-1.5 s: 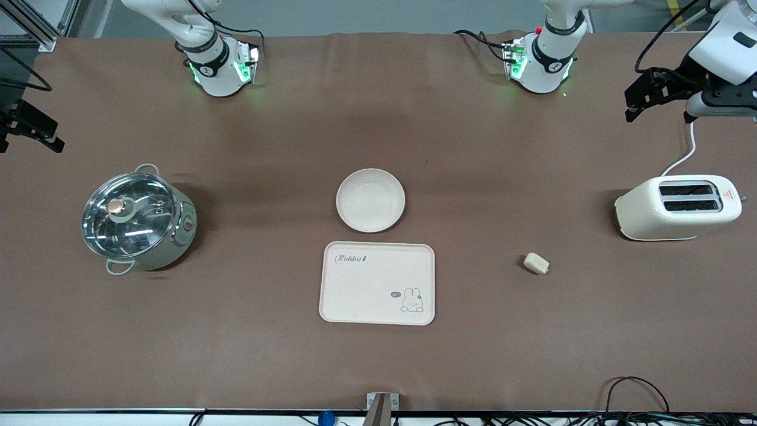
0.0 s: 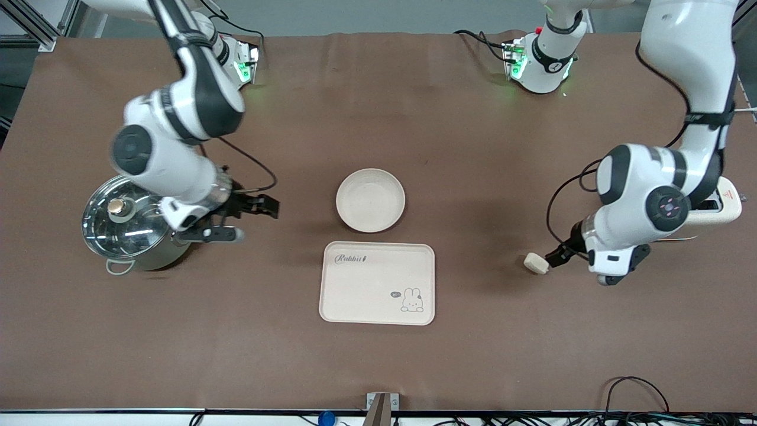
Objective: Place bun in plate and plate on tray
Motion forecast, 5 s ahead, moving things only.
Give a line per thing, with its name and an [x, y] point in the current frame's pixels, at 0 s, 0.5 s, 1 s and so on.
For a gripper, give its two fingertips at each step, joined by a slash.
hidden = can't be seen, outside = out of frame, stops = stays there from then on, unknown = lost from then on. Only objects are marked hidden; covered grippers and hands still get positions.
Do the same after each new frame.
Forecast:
round cream plate: [370, 200] [370, 200] [370, 200] [370, 200] [370, 200] [370, 200] [370, 200] [371, 203] [382, 215] [385, 245] [378, 276]
small pale bun: [536, 263] hidden hidden hidden hidden hidden hidden hidden [401, 219] [406, 243] [399, 273]
robot's left gripper: [549, 258]/[573, 237] [528, 271]/[548, 248] [528, 268]/[538, 257] [490, 259]/[495, 253] [415, 223]/[421, 216] [384, 209]/[389, 202] [365, 202]/[374, 191] [367, 220]/[386, 196] [435, 248]/[458, 221] [515, 240]/[552, 220] [601, 188]/[652, 179]
robot's right gripper: [242, 215]/[276, 215] [300, 193]/[330, 196] [315, 194]/[344, 196] [324, 198]/[353, 199] [324, 199]/[353, 199] [322, 204]/[349, 204] [327, 206]/[345, 205] [338, 205]/[341, 205] [347, 212]/[349, 212] [355, 240]/[357, 241] [336, 275]/[338, 275]

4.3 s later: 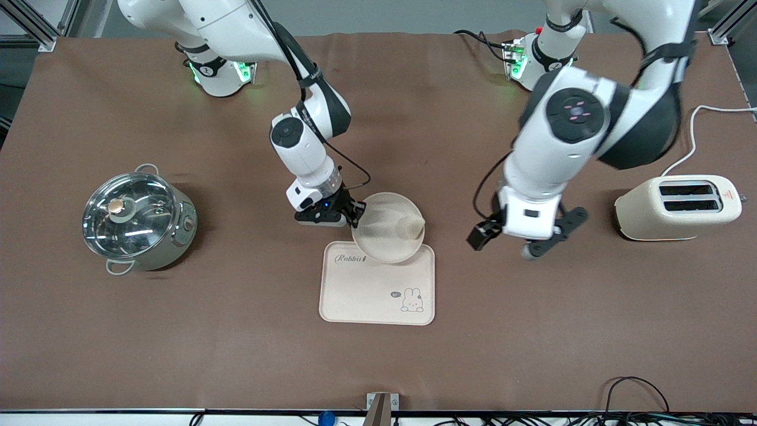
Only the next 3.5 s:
round cream plate: [388, 227] [381, 269] [374, 284] stops
small pale bun: [409, 227] [402, 266] [397, 283] stops
robot's left gripper: [476, 246]/[508, 223] [573, 214]/[618, 200] [625, 166]/[679, 161] [625, 139]/[678, 135] [626, 136]/[679, 133] [619, 135]/[671, 133] stops
robot's right gripper: [354, 226]/[356, 226] [345, 265]/[347, 266] [342, 278]/[343, 278] [341, 275]/[350, 277] [332, 271]/[360, 276] [271, 264]/[301, 272] [126, 226]/[160, 225] [37, 152]/[83, 153]

